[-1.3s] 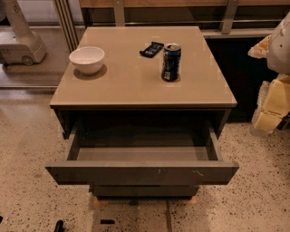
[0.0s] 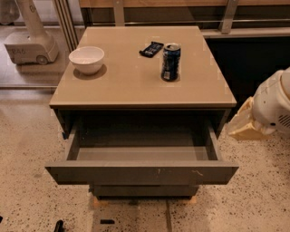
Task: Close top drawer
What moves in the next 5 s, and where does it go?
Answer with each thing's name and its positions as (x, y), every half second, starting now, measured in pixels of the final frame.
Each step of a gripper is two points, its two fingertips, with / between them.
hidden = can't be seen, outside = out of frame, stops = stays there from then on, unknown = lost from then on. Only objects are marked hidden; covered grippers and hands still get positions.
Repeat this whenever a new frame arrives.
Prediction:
gray top drawer: (142, 149) (142, 149) (142, 149) (142, 149) (142, 149) (142, 149) (142, 149) (142, 149) (142, 143) (142, 136) (142, 129)
robot gripper with yellow fingers: (227, 126)/(228, 134) (213, 148)/(215, 153) (209, 159)/(210, 164) (206, 168)/(207, 173) (197, 181)/(198, 186) (191, 187)/(192, 192) (190, 181)/(191, 186) (190, 175)/(189, 180) (188, 167)/(187, 172) (185, 158)/(185, 162) (182, 148)/(182, 152)

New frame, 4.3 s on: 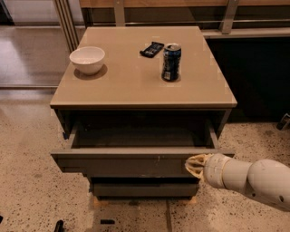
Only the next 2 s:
gray top drawer: (142, 138) (142, 131) (142, 124) (142, 120) (142, 120)
robot gripper with yellow fingers: (186, 161)/(186, 166) (183, 151)/(183, 155) (180, 141)/(180, 145) (178, 135)/(178, 140) (177, 136)/(176, 141)

